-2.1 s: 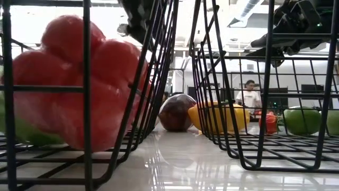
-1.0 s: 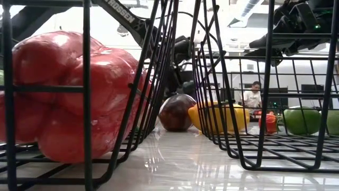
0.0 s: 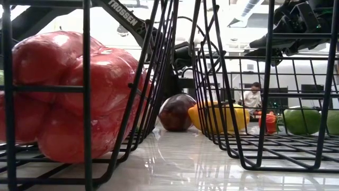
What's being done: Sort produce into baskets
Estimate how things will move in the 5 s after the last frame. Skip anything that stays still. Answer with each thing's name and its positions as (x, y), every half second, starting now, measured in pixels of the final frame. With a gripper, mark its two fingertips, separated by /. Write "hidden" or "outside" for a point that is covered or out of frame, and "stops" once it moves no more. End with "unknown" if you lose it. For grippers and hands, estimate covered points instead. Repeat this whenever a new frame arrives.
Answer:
pale green fruit: (335, 123) (335, 123) (335, 123) (335, 123) (335, 123) (335, 123) (335, 123) (335, 123) (335, 123) (334, 122) (290, 76)
robot's left gripper: (177, 117)/(180, 121) (175, 114)/(176, 116) (177, 58)/(179, 57) (122, 7)/(119, 2) outside (128, 30)/(128, 34) outside outside outside outside outside
robot's right gripper: (250, 44)/(244, 57) (250, 45)/(244, 57) (250, 45)/(244, 57) (250, 45)/(244, 58) (257, 50)/(249, 64) (303, 68)/(297, 85) (323, 86)/(328, 96) outside outside outside (298, 89)/(299, 93)

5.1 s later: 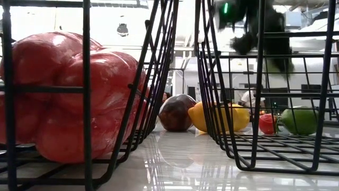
pale green fruit: (279, 65) (314, 13) hidden hidden hidden hidden hidden hidden hidden hidden hidden
green lime: (300, 120) (300, 120) (300, 120) (300, 120) (301, 121) (304, 121) (308, 122) (313, 123) (317, 123) (320, 123) (322, 122)
black wire basket: (281, 85) (281, 85) (281, 85) (281, 85) (284, 86) (291, 89) (295, 90) (299, 90) stops
robot's left gripper: outside outside outside outside outside outside outside outside outside outside (143, 2)/outside
robot's right gripper: (287, 69)/(289, 76) outside/(329, 11) outside (272, 59)/(281, 68) (276, 97)/(279, 99) (296, 108)/(295, 108) (303, 112)/(300, 113) (298, 98)/(301, 103) (289, 89)/(304, 97) (290, 98)/(312, 108) (312, 111)/(336, 119)

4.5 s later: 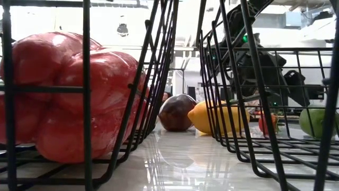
green lime: (320, 123) (322, 122) (324, 122) (327, 122) (331, 122) (334, 121) (328, 112) (302, 73) (302, 21) (329, 3) hidden
robot's left gripper: outside (143, 2)/outside (144, 5)/(148, 1) (144, 6)/(148, 1) (144, 7)/(147, 3) (143, 7)/(147, 3) (143, 7)/(147, 3) (143, 9)/(147, 5) stops
robot's right gripper: (290, 98)/(312, 108) (312, 111)/(336, 119) (319, 115)/outside (319, 121)/(338, 126) (335, 120)/outside outside outside (288, 66)/(296, 74) (310, 1)/(320, 21) outside (326, 12)/(322, 42)

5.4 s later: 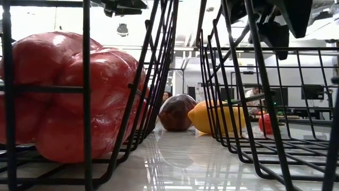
red tomato: hidden hidden hidden hidden hidden (234, 115) (248, 114) (248, 114) (235, 114) (226, 113) (218, 107)
black wire basket: (301, 90) (297, 89) (293, 87) (289, 86) stops
robot's right gripper: (306, 37)/(286, 61) (316, 51)/(289, 71) (295, 67)/(273, 77) (248, 46)/(239, 59) (208, 73)/(208, 73) (218, 102)/(220, 102) (224, 111)/(225, 109) (233, 93)/(235, 92) (236, 111)/(238, 109) (231, 125)/(233, 121) (220, 117)/(223, 115)

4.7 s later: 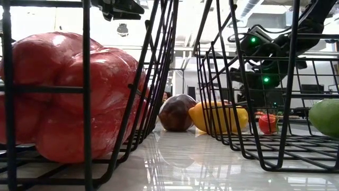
red tomato: (224, 112) (215, 103) (197, 108) (225, 110) (220, 112) (207, 112) (232, 113) (278, 111) (295, 115) stops
robot's left gripper: (141, 17)/(144, 13) (142, 16)/(145, 11) (143, 16)/(144, 10) (148, 21)/(151, 16) (147, 24)/(150, 18) (146, 25)/(149, 20) (145, 27)/(148, 23) stops
robot's right gripper: (225, 122)/(227, 119) (216, 109)/(219, 108) (210, 60)/(209, 65) (207, 81)/(208, 84) (212, 100)/(212, 101) (200, 96)/(200, 98) (197, 114)/(197, 110) (218, 102)/(216, 100) (267, 86)/(264, 87) (273, 93)/(278, 95) (302, 111)/(299, 106)

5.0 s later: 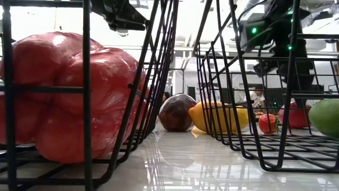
red tomato: (295, 115) (293, 115) (279, 95) (260, 0) (264, 1) (268, 2) (268, 1) (268, 1) (268, 1) (268, 1) (292, 68)
robot's left gripper: (145, 28)/(148, 23) (145, 30)/(147, 25) (144, 30)/(147, 26) (140, 8)/outside (141, 3)/outside stops
robot's right gripper: (302, 111)/(299, 106) (302, 131)/(295, 122) (283, 106)/(280, 104) outside outside outside/(256, 21) outside/(255, 20) outside/(255, 20) outside/(254, 20) outside/(255, 20) outside/(259, 24)

